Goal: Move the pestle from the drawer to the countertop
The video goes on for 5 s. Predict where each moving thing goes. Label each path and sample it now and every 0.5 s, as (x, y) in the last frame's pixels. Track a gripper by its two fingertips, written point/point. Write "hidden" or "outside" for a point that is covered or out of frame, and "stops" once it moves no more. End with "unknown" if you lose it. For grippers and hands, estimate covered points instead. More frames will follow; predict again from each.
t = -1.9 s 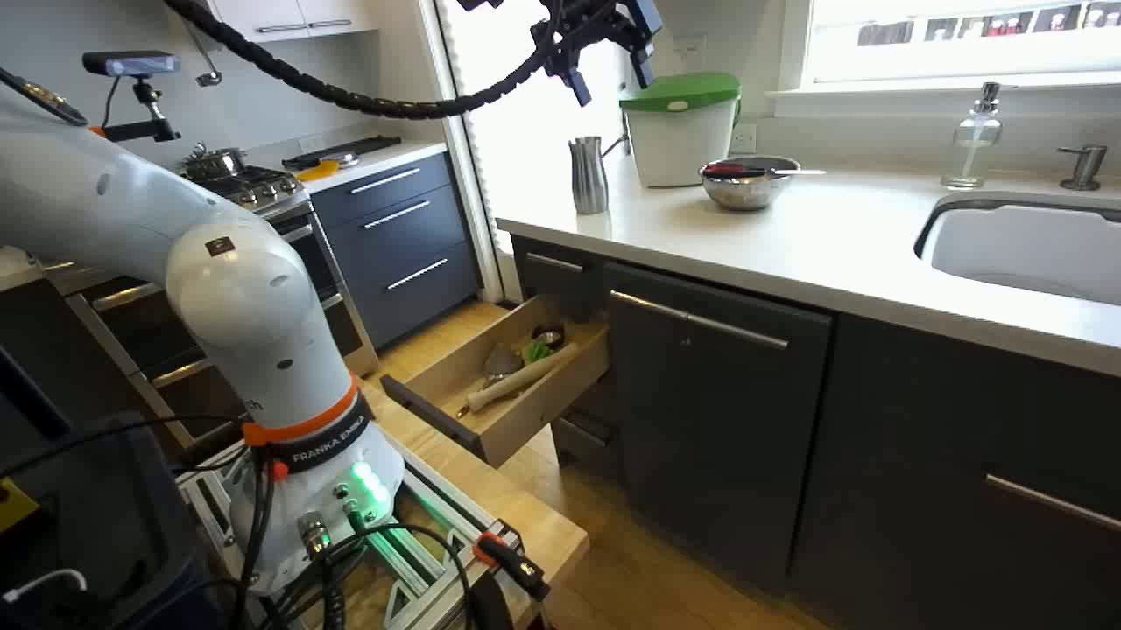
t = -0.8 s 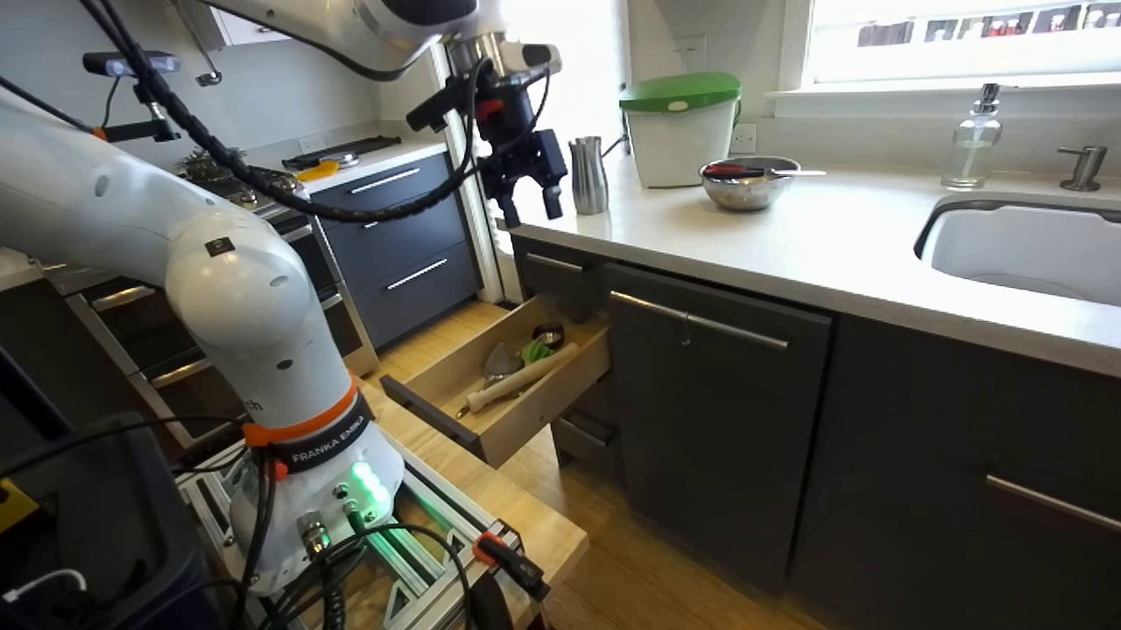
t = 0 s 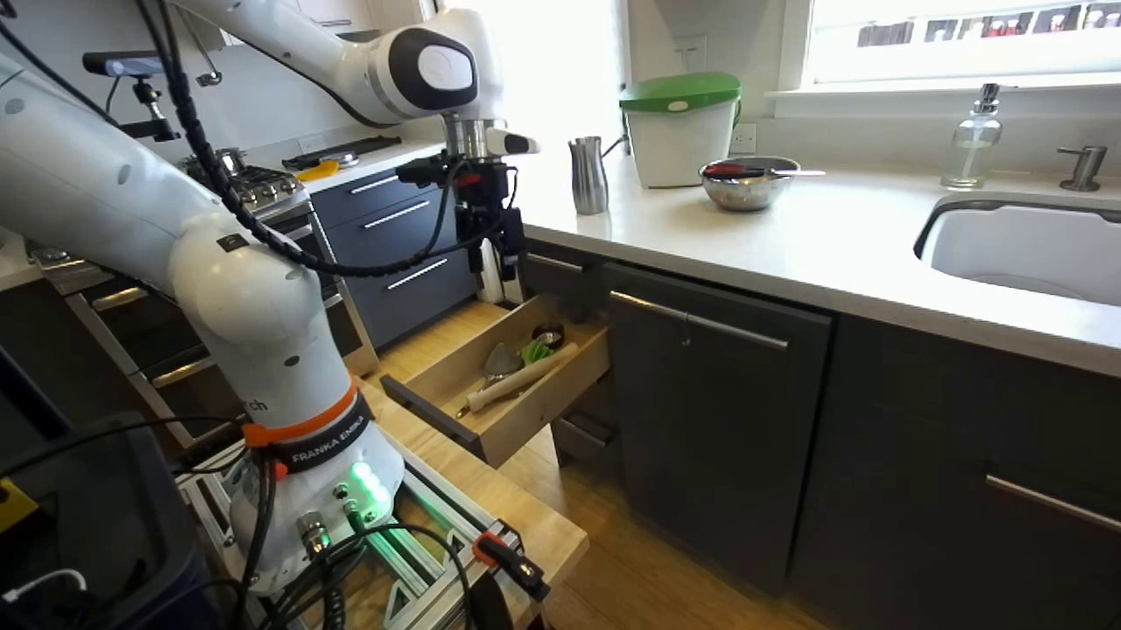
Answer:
long wooden pestle: (522, 376) (522, 376) (522, 376) (522, 376) (522, 376) (522, 376) (520, 370) (517, 363) (509, 353) (503, 348) (504, 321)
gripper: (510, 280)/(480, 274) (491, 326)/(467, 321) (487, 347)/(465, 344) (495, 372)/(474, 359) (496, 392)/(476, 374) (492, 399)/(476, 384) (492, 402)/(485, 396) (486, 394)/(479, 388) (476, 360)/(470, 354) (463, 358)/(457, 351) (486, 329)/(479, 323)

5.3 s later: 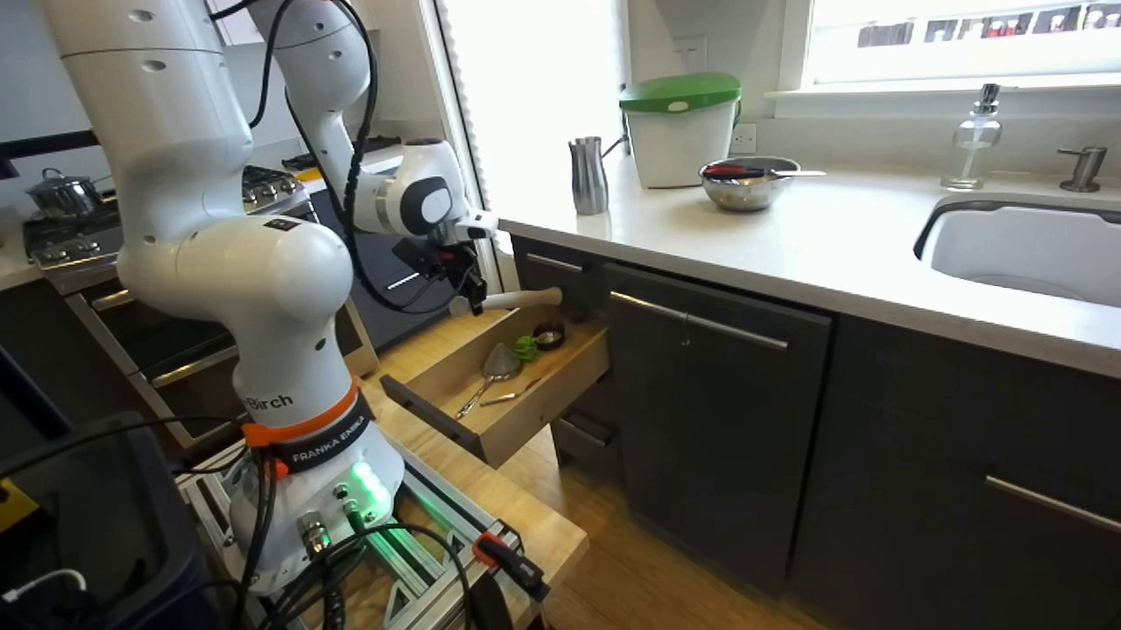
long wooden pestle: (506, 301) (430, 275) (403, 230) (427, 188) (481, 166) (530, 154) (554, 147) (573, 124) (595, 89) (618, 98) (611, 91)
gripper: (480, 313)/(472, 308) (408, 284)/(397, 279) (394, 242)/(379, 241) (419, 200)/(405, 202) (465, 188)/(454, 188) (505, 183)/(497, 183) (529, 182)/(524, 181) (538, 166)/(533, 167) (576, 138)/(569, 138) (598, 159)/(593, 160) (601, 160)/(597, 162)

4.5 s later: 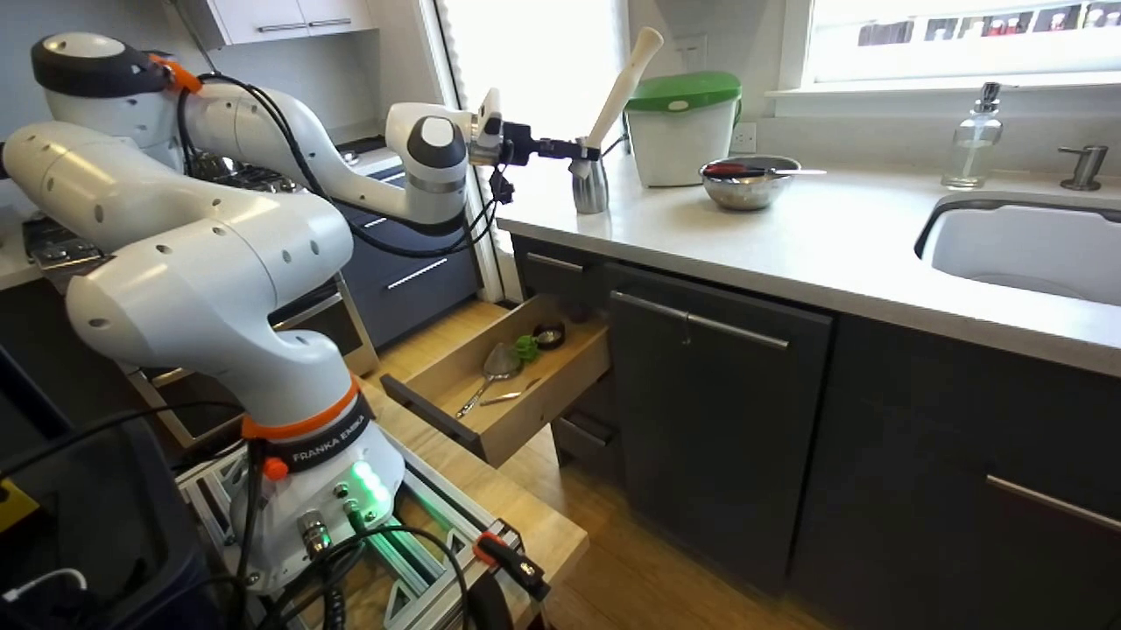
long wooden pestle: (618, 98) (612, 91) (606, 81) (605, 52) (613, 73) (638, 116) (643, 128) (647, 140) (651, 154) (652, 173) (657, 180)
gripper: (597, 159)/(592, 159) (601, 160)/(597, 162) (599, 134)/(596, 136) (602, 103)/(600, 107) (606, 133)/(603, 133) (615, 181)/(613, 178) (618, 206)/(615, 203) (623, 198)/(619, 195) (624, 196)/(618, 195) (626, 211)/(620, 210) (630, 220)/(624, 219)

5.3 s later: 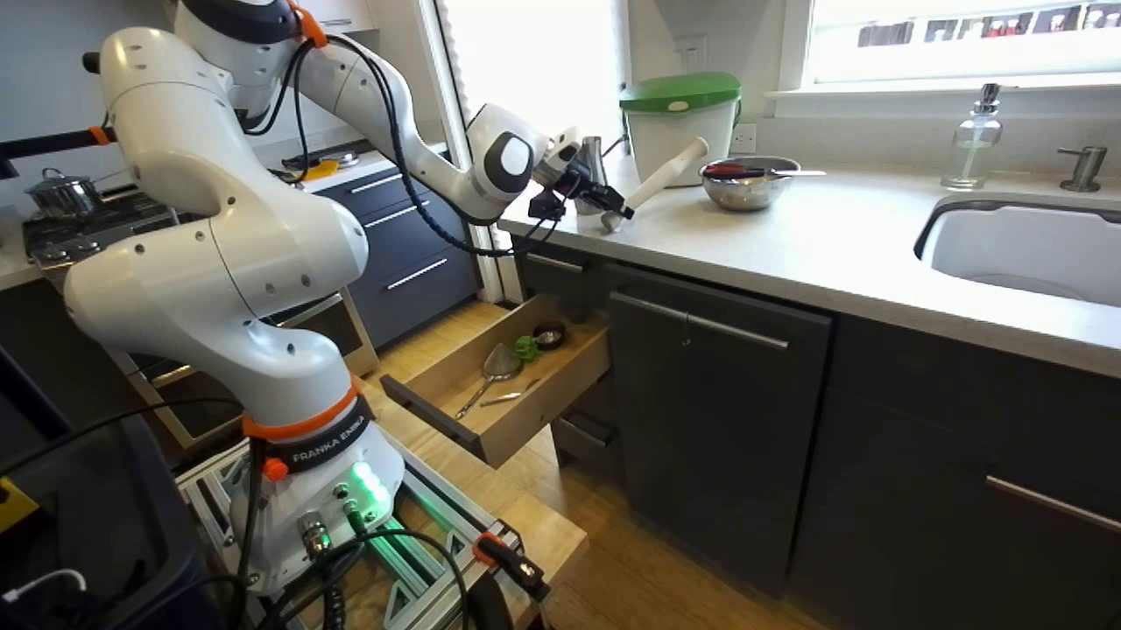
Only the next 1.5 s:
gripper: (630, 219)/(623, 219) (632, 219)/(624, 219) (636, 213)/(626, 213) (642, 172)/(622, 175)

